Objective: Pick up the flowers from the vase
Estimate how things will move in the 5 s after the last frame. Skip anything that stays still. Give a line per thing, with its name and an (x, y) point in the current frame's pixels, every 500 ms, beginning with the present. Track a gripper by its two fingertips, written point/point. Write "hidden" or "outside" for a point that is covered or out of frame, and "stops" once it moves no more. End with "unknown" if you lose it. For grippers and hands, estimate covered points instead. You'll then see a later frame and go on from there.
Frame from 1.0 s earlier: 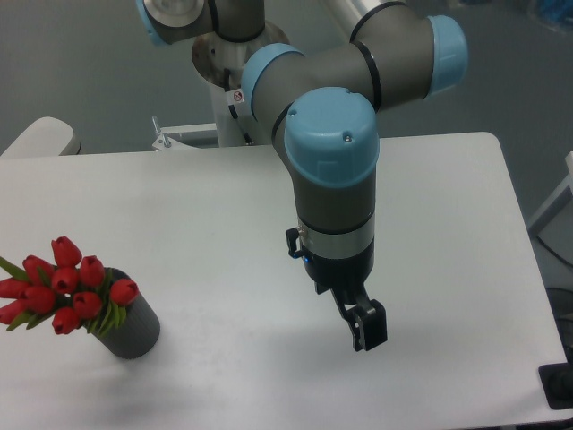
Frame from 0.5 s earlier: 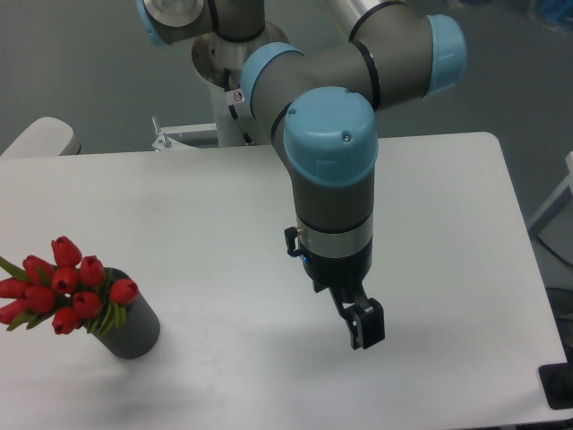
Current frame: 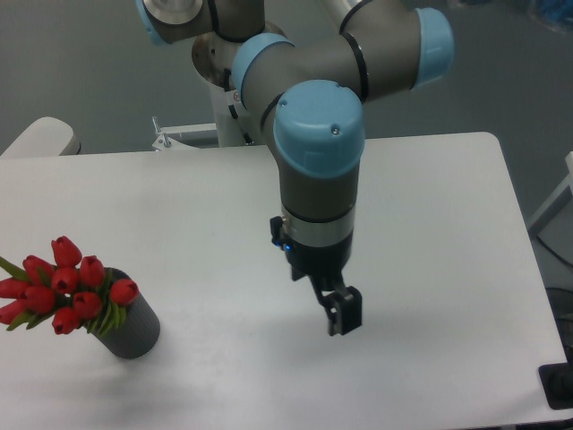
red tulip bouquet: (71, 294) (71, 294) (71, 294) (71, 294) (71, 294) (71, 294) (71, 294) (68, 292) (61, 291) (56, 292) (61, 289)
gripper: (342, 328)/(307, 277) (282, 304)/(247, 257) (210, 303)/(174, 255) (169, 298)/(136, 252) (148, 296)/(111, 250) (130, 305)/(95, 258) (116, 311)/(84, 263) (103, 312)/(73, 263) (92, 308)/(75, 281) stops

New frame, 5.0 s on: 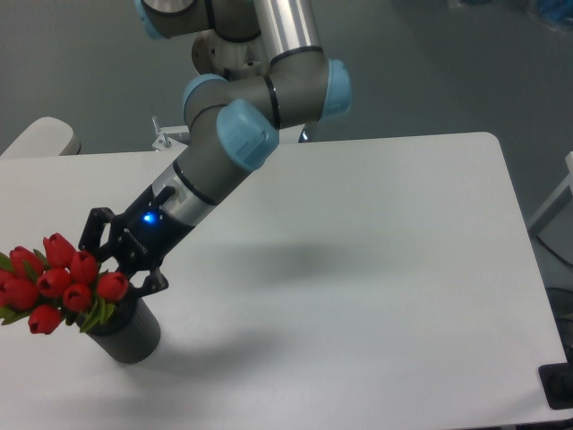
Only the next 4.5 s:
red tulip bouquet: (61, 289) (63, 276) (59, 256) (46, 221) (43, 206) (131, 260) (209, 300) (251, 305) (281, 299) (289, 293)
gripper: (93, 307)/(76, 285) (98, 299)/(79, 279) (90, 281)/(67, 260) (66, 248)/(42, 226) (58, 239)/(32, 216) (171, 288)/(143, 269) (250, 320)/(224, 304) (286, 316)/(263, 301) (319, 306)/(302, 291) (327, 301)/(310, 285)

